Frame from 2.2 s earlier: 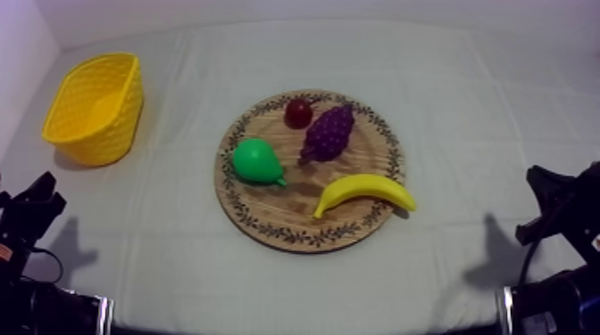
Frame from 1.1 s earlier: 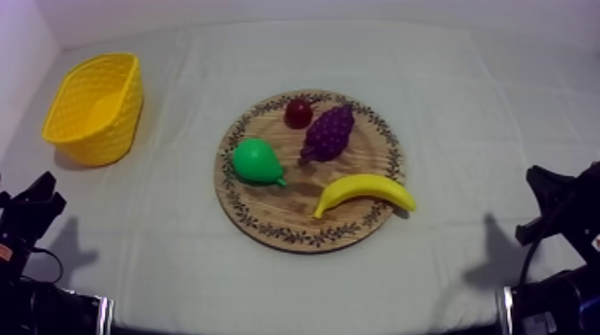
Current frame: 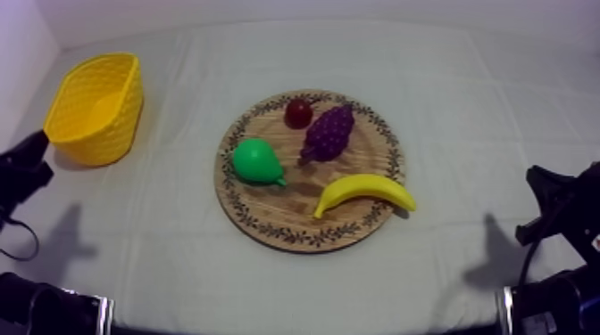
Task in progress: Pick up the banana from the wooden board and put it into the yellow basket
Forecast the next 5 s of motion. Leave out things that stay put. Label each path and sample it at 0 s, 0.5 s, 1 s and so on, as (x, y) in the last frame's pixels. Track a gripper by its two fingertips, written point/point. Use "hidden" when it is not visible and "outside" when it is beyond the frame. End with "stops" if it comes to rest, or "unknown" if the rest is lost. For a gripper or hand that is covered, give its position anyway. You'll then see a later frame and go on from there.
robot's left gripper: (43, 139)/(47, 139) (42, 14)/(46, 13) outside (238, 54)/(244, 59) (275, 131)/(280, 138) (292, 153)/(297, 161) (278, 142)/(311, 195) (287, 151)/(319, 196) (323, 160)/(351, 203) (342, 162)/(368, 201) (348, 163)/(373, 197)

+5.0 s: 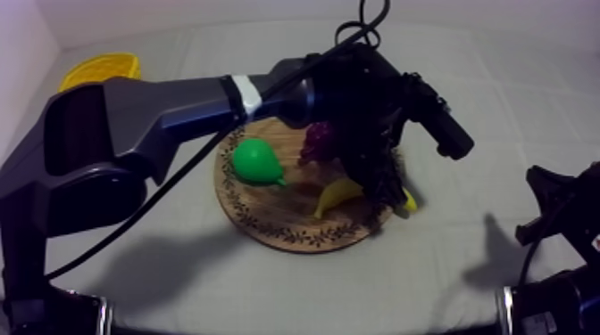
yellow banana: (364, 190) (369, 186) (319, 121) (202, 32) (132, 59) (79, 84) (87, 100) (93, 111) stops
robot's left gripper: (348, 163)/(373, 197) (348, 179)/(365, 199) (322, 118)/(343, 137) (168, 25)/(194, 33) (70, 67)/(92, 67) (72, 95)/(91, 93) (87, 112)/(105, 109) (90, 109)/(113, 107) (104, 86)/(106, 86) (68, 100)/(69, 100) (68, 170)/(68, 170)

